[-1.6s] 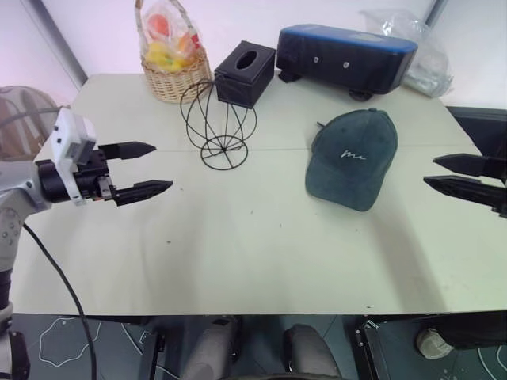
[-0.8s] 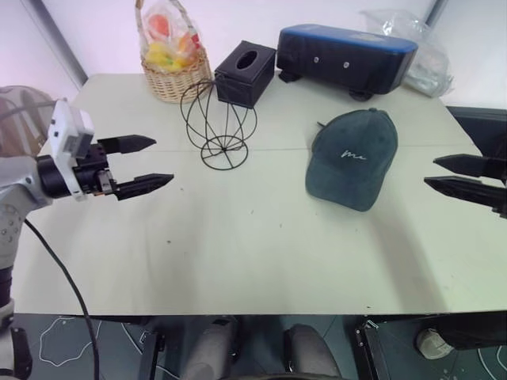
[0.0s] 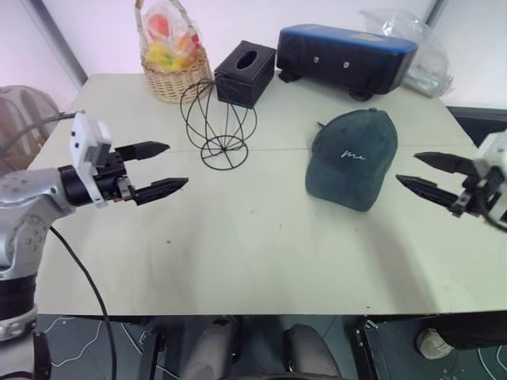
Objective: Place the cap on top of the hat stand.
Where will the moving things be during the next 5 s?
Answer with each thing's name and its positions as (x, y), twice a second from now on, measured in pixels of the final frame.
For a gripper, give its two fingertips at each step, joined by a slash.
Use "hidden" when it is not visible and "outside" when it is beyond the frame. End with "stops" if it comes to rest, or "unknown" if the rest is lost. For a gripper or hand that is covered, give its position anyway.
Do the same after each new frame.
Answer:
dark teal baseball cap: (352, 159) (352, 159) (352, 159) (352, 159) (352, 159) (352, 159) (352, 159) (352, 159) (351, 157) (349, 138) (347, 120)
left gripper: (170, 146)/(189, 179) (168, 149)/(187, 182) (166, 152)/(186, 186) (164, 151)/(185, 184) (164, 154)/(186, 187) (163, 158)/(186, 191) (161, 160)/(184, 194) (162, 161)/(184, 195) (160, 160)/(183, 193) (157, 158)/(181, 190) (154, 156)/(179, 186)
right gripper: (414, 155)/(395, 176) (394, 169)/(377, 191) (375, 184)/(359, 206) (368, 200)/(353, 221) (366, 209)/(351, 227) (363, 204)/(349, 220) (361, 195)/(348, 211) (362, 192)/(348, 208) (367, 190)/(353, 204) (369, 175)/(358, 186) (371, 160)/(364, 167)

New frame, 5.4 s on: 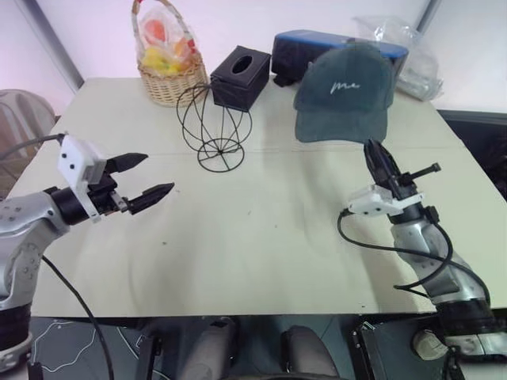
dark teal baseball cap: (345, 94) (274, 50) (244, 50) (231, 50) (200, 62) (208, 78) (204, 91) (200, 105) (198, 115) (201, 124) (203, 129)
left gripper: (149, 156)/(175, 184) (135, 156)/(163, 180) (135, 161)/(163, 183) (143, 164)/(170, 186) (142, 165)/(170, 187) (139, 166)/(167, 189) (138, 167)/(167, 190) (138, 167)/(166, 190) (137, 167)/(166, 190) (137, 165)/(166, 189) (132, 162)/(161, 185)
right gripper: (370, 138)/(364, 143) (311, 101)/(307, 107) (273, 97)/(269, 103) (257, 96)/(253, 102) (231, 107)/(227, 113) (229, 120)/(227, 126) (222, 132)/(220, 139) (215, 145)/(213, 151) (211, 154)/(208, 163) (215, 160)/(206, 180) (235, 170)/(223, 197)

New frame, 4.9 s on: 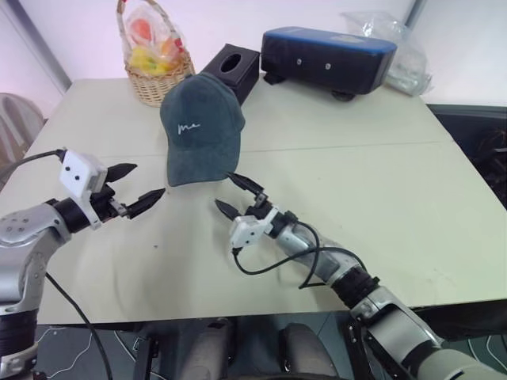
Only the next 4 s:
left gripper: (137, 165)/(166, 188) (109, 150)/(141, 174) (106, 141)/(134, 165) (111, 135)/(136, 160) (111, 133)/(137, 159) (113, 135)/(139, 161) (116, 138)/(143, 163) (118, 141)/(144, 167) (113, 144)/(139, 170)
right gripper: (226, 173)/(215, 199) (271, 158)/(255, 187) (281, 133)/(265, 161) (258, 124)/(241, 150) (245, 138)/(229, 164) (240, 143)/(227, 174) (240, 139)/(222, 170) (240, 145)/(226, 176) (254, 141)/(239, 170)

